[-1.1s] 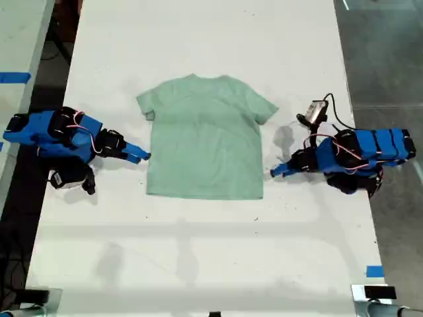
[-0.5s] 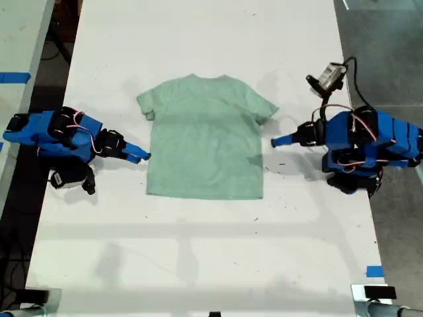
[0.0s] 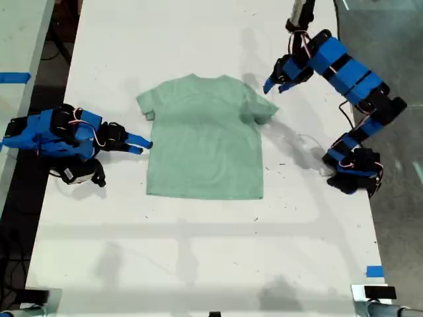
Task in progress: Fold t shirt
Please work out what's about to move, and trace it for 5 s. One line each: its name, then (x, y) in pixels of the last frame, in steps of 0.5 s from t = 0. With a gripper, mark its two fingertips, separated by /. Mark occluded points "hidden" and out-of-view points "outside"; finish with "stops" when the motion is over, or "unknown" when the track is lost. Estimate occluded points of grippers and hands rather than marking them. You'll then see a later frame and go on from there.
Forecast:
robot's right gripper: (279, 89)/(269, 87) (282, 107)/(273, 105) (281, 108)/(279, 108) (257, 88)/(256, 88) (220, 114)/(219, 114) (222, 120)/(213, 121) (267, 127)/(266, 127) (285, 170)/(284, 170) stops

